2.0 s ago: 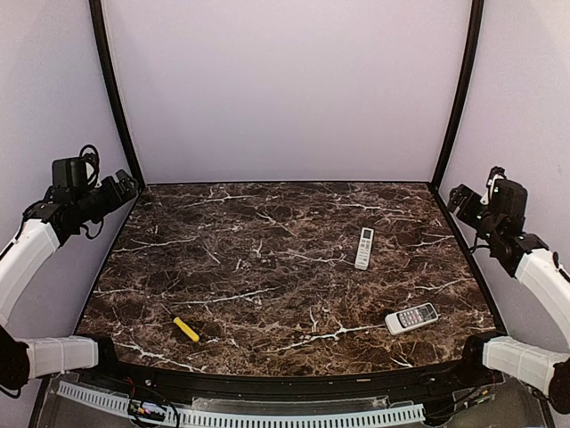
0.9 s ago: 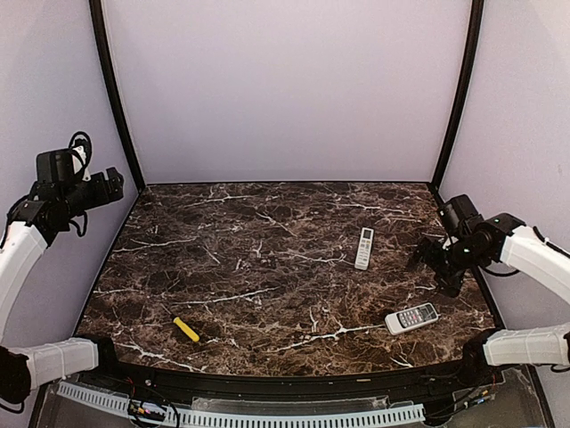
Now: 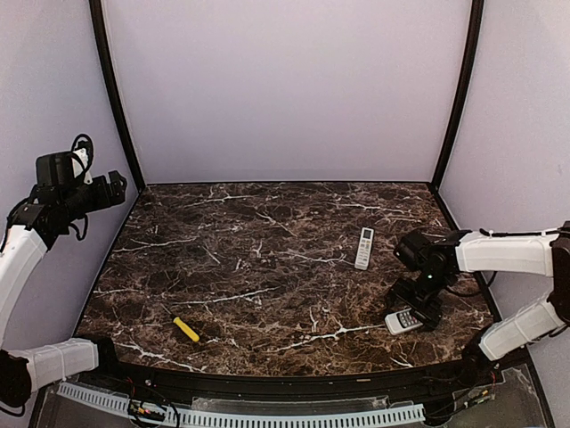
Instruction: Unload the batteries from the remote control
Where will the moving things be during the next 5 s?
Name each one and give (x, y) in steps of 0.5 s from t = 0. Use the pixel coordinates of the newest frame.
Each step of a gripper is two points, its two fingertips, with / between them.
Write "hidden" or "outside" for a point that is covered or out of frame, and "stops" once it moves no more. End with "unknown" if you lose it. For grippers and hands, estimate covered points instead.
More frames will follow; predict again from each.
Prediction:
wide white remote control: (411, 318) (408, 316) (394, 313) (383, 304) (370, 281) (338, 212) (299, 184) (289, 177) (290, 177) (292, 183) (272, 172)
robot's left gripper: (93, 190)/(125, 181) (93, 190)/(125, 181) (93, 190)/(125, 181) (91, 189)/(124, 181) (106, 187)/(135, 179) (202, 204)/(222, 205) (262, 208)/(286, 215) (269, 199)/(289, 204) (276, 197)/(287, 199) (278, 200)/(283, 201) (260, 193)/(265, 194)
robot's right gripper: (390, 308)/(419, 329) (388, 314)/(413, 330) (378, 314)/(397, 324) (372, 310)/(389, 320) (357, 283)/(374, 294) (326, 194)/(341, 207) (280, 186)/(295, 199) (274, 181)/(288, 195) (274, 181)/(288, 195) (275, 184)/(289, 199) (305, 163)/(330, 185)

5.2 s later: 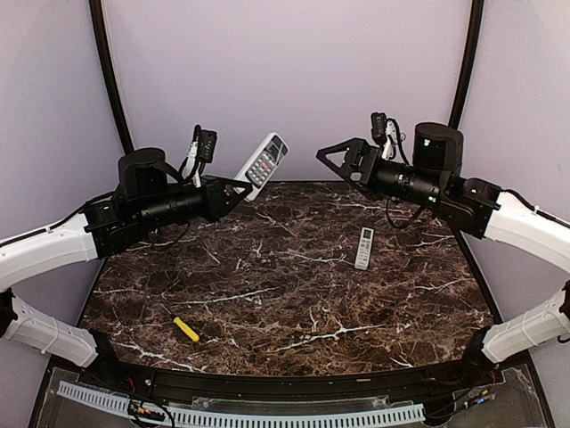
wide white remote control: (262, 166) (275, 187) (282, 201) (285, 199) (294, 191) (303, 185) (306, 186) (309, 187) (311, 192) (310, 195) (301, 208)
small white battery cover: hidden hidden hidden hidden hidden (259, 218) (224, 224) (188, 231) (174, 251) (171, 257) (171, 258)
robot's left gripper: (247, 187)/(252, 188) (254, 209)/(255, 211) (261, 219)/(260, 221) (261, 219)/(260, 220) (260, 218)/(259, 219) (258, 222)/(258, 222) (248, 217)/(248, 217) (185, 228)/(187, 227) (166, 255)/(169, 253) (160, 254)/(169, 248) (185, 193)/(205, 202)
robot's right gripper: (317, 156)/(338, 173) (312, 175)/(318, 179) (301, 189)/(302, 189) (305, 187)/(305, 187) (311, 183)/(311, 183) (322, 174)/(322, 174) (326, 175)/(326, 176) (328, 176)/(329, 177) (329, 184)/(330, 185) (329, 185)/(330, 186) (318, 193)/(321, 195)

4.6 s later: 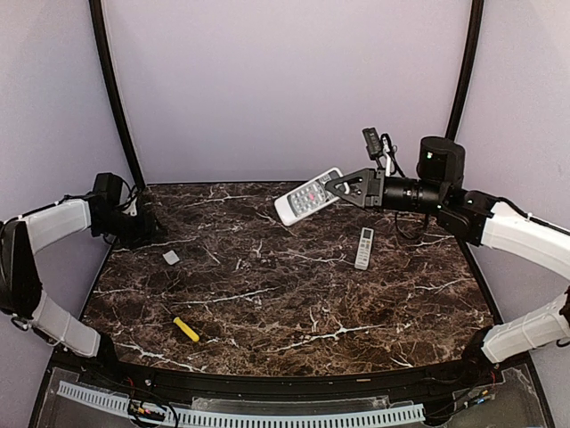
wide white remote control: (310, 196) (297, 212) (288, 219) (287, 216) (287, 216) (281, 219) (266, 217) (260, 215) (259, 214) (263, 213) (275, 228)
robot's left gripper: (154, 240)/(168, 232) (207, 191)/(228, 210) (268, 208)/(287, 241) (269, 208)/(288, 239) (275, 217)/(287, 237) (275, 222)/(288, 240) (258, 227)/(269, 236) (266, 228)/(265, 232) (268, 231)/(264, 235) (265, 227)/(266, 233) (191, 178)/(208, 182)
robot's right gripper: (327, 187)/(329, 188) (312, 197)/(315, 199) (296, 211)/(300, 212) (295, 208)/(298, 210) (294, 207)/(298, 208) (286, 200)/(305, 207) (296, 193)/(313, 199) (271, 199)/(284, 200) (260, 200)/(267, 200) (260, 199)/(266, 199) (275, 198)/(289, 199)

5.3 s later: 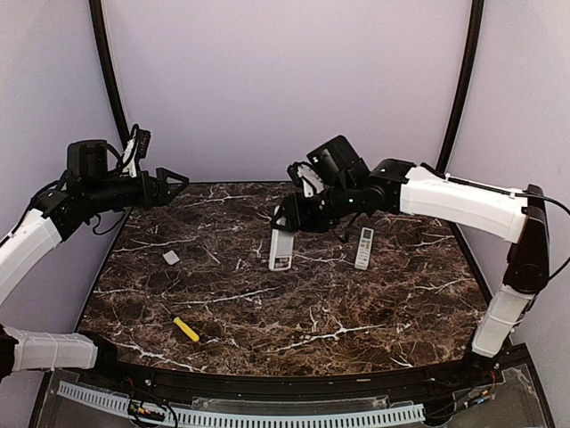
wide white remote control: (282, 239) (292, 265) (298, 280) stops
robot's left gripper: (164, 183)/(188, 182) (135, 194)/(164, 189) (131, 196)/(161, 192) (131, 196)/(161, 193) (132, 199)/(162, 195) (134, 248)/(156, 233) (155, 314)/(167, 303) (161, 313)/(169, 305) (163, 309)/(169, 303) stops
robot's right gripper: (272, 225)/(290, 226) (287, 262)/(306, 262) (289, 265)/(308, 265) (283, 264)/(313, 265) (254, 264)/(282, 259) (225, 286)/(250, 274) (252, 261)/(277, 251) (259, 256)/(285, 247) stops

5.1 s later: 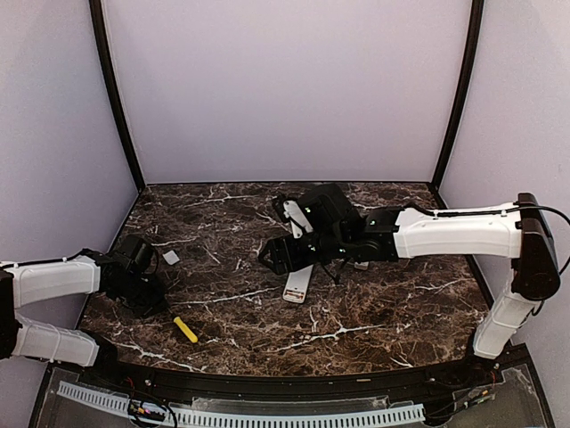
yellow-handled screwdriver: (182, 325) (180, 325) (188, 289) (215, 247) (229, 235) (232, 232) (234, 232) (251, 227) (281, 217) (325, 218) (348, 226)
robot's left gripper: (165, 307)/(168, 304) (166, 306)/(167, 305) (166, 267)/(166, 266) (198, 227)/(199, 225) (212, 217)/(212, 216) (214, 217)/(214, 215) (215, 215)/(216, 213) (215, 215)/(216, 213) (205, 219)/(216, 192) (226, 243)/(250, 229) (269, 259)/(299, 256)
robot's right gripper: (260, 259)/(285, 250) (261, 260)/(287, 252) (264, 246)/(293, 239) (256, 226)/(285, 224) (238, 239)/(269, 232) (230, 243)/(254, 235) (229, 242)/(248, 236) (232, 237)/(239, 235) (260, 227)/(265, 226) (329, 228)/(335, 228) (345, 226)/(351, 227)

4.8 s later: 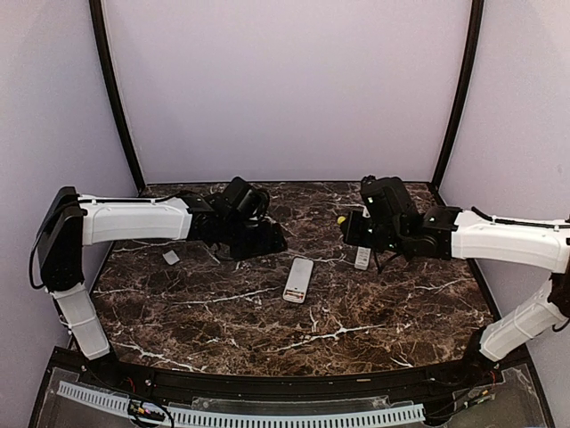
wide white remote control: (298, 280) (298, 280) (298, 280) (298, 280) (294, 279) (285, 279) (273, 284) (263, 288) stops
yellow-handled screwdriver: (346, 225) (350, 227) (351, 228) (351, 228) (351, 228) (351, 228) (350, 229) (350, 230) (350, 231) (341, 244) (316, 277)
robot's left gripper: (257, 253)/(285, 246) (277, 265)/(309, 266) (282, 270)/(315, 276) (282, 272)/(311, 280) (281, 272)/(303, 279) (270, 275)/(290, 280) (252, 280)/(273, 282) (252, 288)/(276, 289) (251, 284)/(282, 286) (238, 262)/(263, 260) (247, 271)/(265, 268)
robot's right gripper: (342, 226)/(348, 227) (347, 228)/(352, 229) (348, 229)/(354, 230) (348, 229)/(354, 230) (348, 229)/(354, 230) (348, 229)/(354, 230) (348, 230)/(353, 231) (347, 230)/(352, 232) (347, 231)/(352, 232) (339, 244)/(344, 245) (313, 279)/(318, 280)

